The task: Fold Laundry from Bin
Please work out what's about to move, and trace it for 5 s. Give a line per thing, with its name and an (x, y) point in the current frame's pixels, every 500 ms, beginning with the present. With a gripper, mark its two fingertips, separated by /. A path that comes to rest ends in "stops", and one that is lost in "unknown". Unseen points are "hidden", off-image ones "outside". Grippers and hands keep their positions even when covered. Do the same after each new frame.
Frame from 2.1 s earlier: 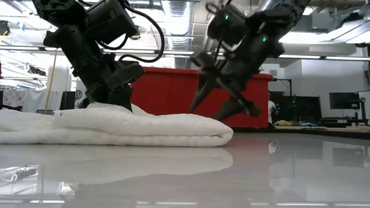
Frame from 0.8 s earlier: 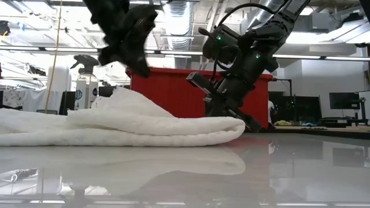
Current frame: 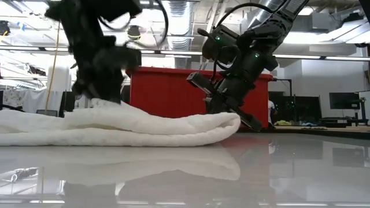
white towel: (114, 127) (151, 126) (188, 125) (206, 120) (198, 114) (178, 111) (158, 112) (140, 113) (116, 115) (108, 117) (108, 117)
robot's left gripper: (118, 121)/(120, 120) (102, 69)/(103, 68) (103, 113)/(105, 111) (116, 132)/(118, 130) (136, 145)/(138, 143) (144, 133)/(146, 130) (96, 102)/(96, 96) (50, 96)/(50, 93) (62, 97)/(62, 95) (41, 103)/(41, 103) (111, 48)/(111, 48)
robot's right gripper: (208, 145)/(210, 146) (219, 148)/(221, 149) (271, 118)/(273, 118) (244, 88)/(246, 89) (207, 61)/(208, 62) (157, 69)/(158, 70) (134, 63)/(135, 65) (125, 52)/(126, 54) (90, 44)/(95, 54) (73, 26)/(89, 61) (127, 10)/(133, 24)

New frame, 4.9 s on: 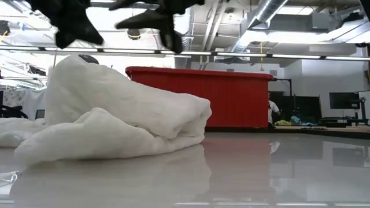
white towel: (108, 117) (108, 117) (104, 116) (101, 116) (101, 116) (101, 117) (101, 117) (101, 117) (89, 109) (84, 113) (84, 116)
robot's left gripper: (104, 45)/(105, 44) (139, 77)/(139, 77) (68, 58)/(68, 58) (53, 32)/(53, 32) (82, 2)/outside (80, 18)/(75, 10) (80, 18)/(75, 9) (80, 18)/(76, 9) (85, 20)/(81, 12) (91, 22)/(88, 15) (75, 17)/(73, 10)
robot's right gripper: (113, 5)/(119, 21) (188, 21)/(191, 25) (195, 18)/(198, 22) (172, 11)/(175, 19) (133, 25)/(146, 49) (138, 113)/(151, 108) (149, 113)/(157, 111) (154, 114)/(154, 114) (83, 6)/(83, 6) outside (51, 56)/(70, 64)

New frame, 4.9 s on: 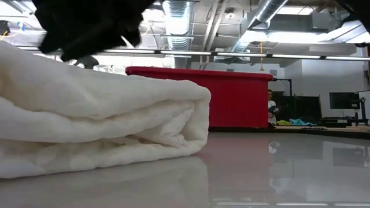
white towel: (81, 117) (95, 113) (185, 120) (185, 122) (185, 122) (181, 124) (180, 124) (179, 125) (178, 126) (191, 118) (196, 117)
robot's left gripper: (84, 14)/(82, 7) (67, 24)/(67, 22) (82, 26)/(82, 25) (91, 15)/(90, 14) (152, 50)/(153, 48) (107, 108)/(107, 108) (98, 121)/(98, 121) (109, 116)/(109, 116) (113, 115)/(113, 115) (118, 112)/(118, 112) (125, 108)/(125, 108)
robot's right gripper: (43, 46)/(64, 56) (101, 130)/(106, 128) (200, 157)/(198, 155) (199, 52)/(199, 54) outside outside (232, 57)/(233, 63) (237, 63)/(237, 80) (236, 115)/(239, 119) (224, 80)/(224, 80) (170, 67)/(170, 69)

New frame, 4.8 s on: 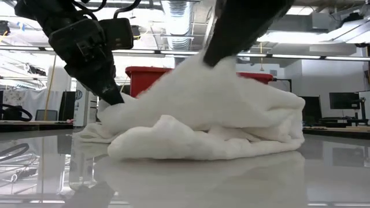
white towel: (201, 116) (188, 118) (181, 120) (181, 120) (181, 120) (155, 125) (150, 128) (159, 128) (168, 127) (173, 127) (167, 128)
robot's left gripper: (125, 108)/(125, 108) (127, 108)/(127, 108) (138, 85)/(138, 85) (153, 23)/(153, 23) (185, 76)/(185, 76) (116, 135)/(116, 135) (114, 137)/(114, 137) (137, 131)/(137, 131) (175, 126)/(175, 126) (123, 105)/(123, 105) (117, 91)/(117, 91)
robot's right gripper: (204, 67)/(204, 67) (152, 44)/(152, 51) (168, 8)/(163, 39) (280, 1)/(276, 11) (289, 70)/(289, 70) (265, 78)/(260, 87) (254, 136)/(256, 137) (258, 138)/(259, 137) (302, 109)/(301, 106) (213, 65)/(216, 66) (189, 108)/(190, 108)

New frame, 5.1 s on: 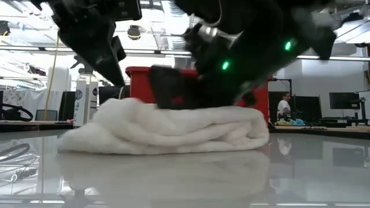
white towel: (166, 128) (157, 129) (162, 126) (225, 130) (260, 132) stops
pale pink garment: hidden hidden hidden hidden hidden hidden hidden hidden hidden (295, 21) (207, 33)
robot's left gripper: (122, 84)/(122, 84) (135, 96)/(135, 96) (121, 134)/(121, 134) (171, 139)/(171, 139) (235, 82)/(235, 82) (238, 70)/(238, 68) (236, 77)/(240, 61) (232, 63)/(234, 38) outside outside (141, 1)/outside
robot's right gripper: (175, 123)/(179, 123) (170, 132)/(174, 130) (202, 20)/(205, 24) outside outside outside outside outside outside outside outside

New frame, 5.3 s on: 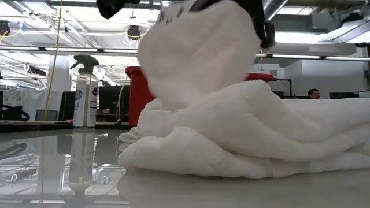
white towel: (260, 132) (260, 132) (260, 132) (260, 132) (260, 132) (255, 132) (247, 132) (245, 132) stops
pale pink garment: (198, 57) (220, 83) (228, 93) (227, 93) (230, 93) (230, 92) (221, 95) (216, 101) (215, 105) (214, 104) (214, 101)
robot's left gripper: (140, 1)/outside (138, 6)/outside (137, 6)/outside (137, 6)/outside outside outside (190, 101)/(191, 93) (181, 124)/(182, 119) (180, 126)/(182, 122) (188, 50)/(189, 38) (193, 73)/(193, 73)
robot's right gripper: (192, 17)/(194, 21) (213, 76)/(216, 78) (216, 89)/(234, 99) (212, 38)/(221, 50) (201, 85)/(202, 85) (217, 124)/(217, 124) (211, 114)/(211, 114) (199, 79)/(199, 79) (204, 139)/(204, 139) (203, 73)/(204, 74) (219, 45)/(220, 46)

